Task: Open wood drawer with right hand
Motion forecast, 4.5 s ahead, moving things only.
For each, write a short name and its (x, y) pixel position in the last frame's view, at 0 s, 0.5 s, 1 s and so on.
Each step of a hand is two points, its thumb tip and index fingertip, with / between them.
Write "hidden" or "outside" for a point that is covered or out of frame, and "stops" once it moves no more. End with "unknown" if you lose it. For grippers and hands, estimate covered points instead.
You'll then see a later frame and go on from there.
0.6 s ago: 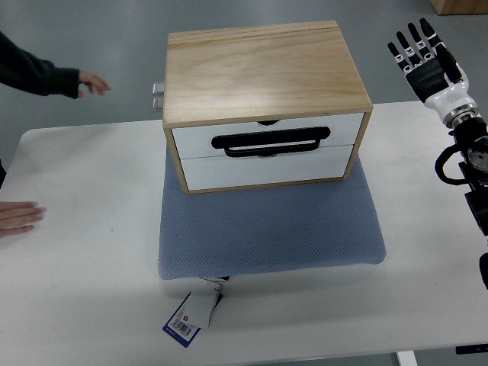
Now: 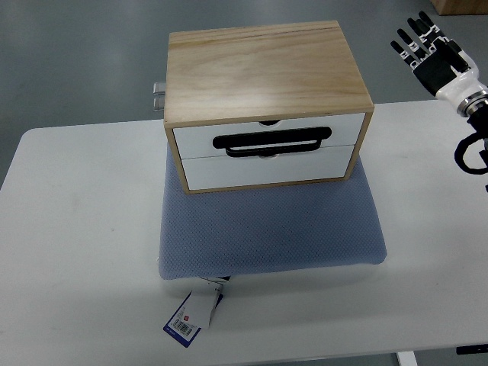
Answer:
white-front wooden drawer with black handle: (268, 133) (268, 133) (268, 133) (268, 133) (268, 133) (270, 143) (273, 156) (275, 164) stops
black and white robot hand: (438, 41)/(421, 12) (359, 67)/(333, 23) (280, 93)/(244, 34) (242, 160)/(209, 104) (261, 183)/(231, 135) (286, 204)/(248, 160) (309, 226)/(261, 187) (321, 212)/(266, 171) (316, 139)/(258, 90) outside

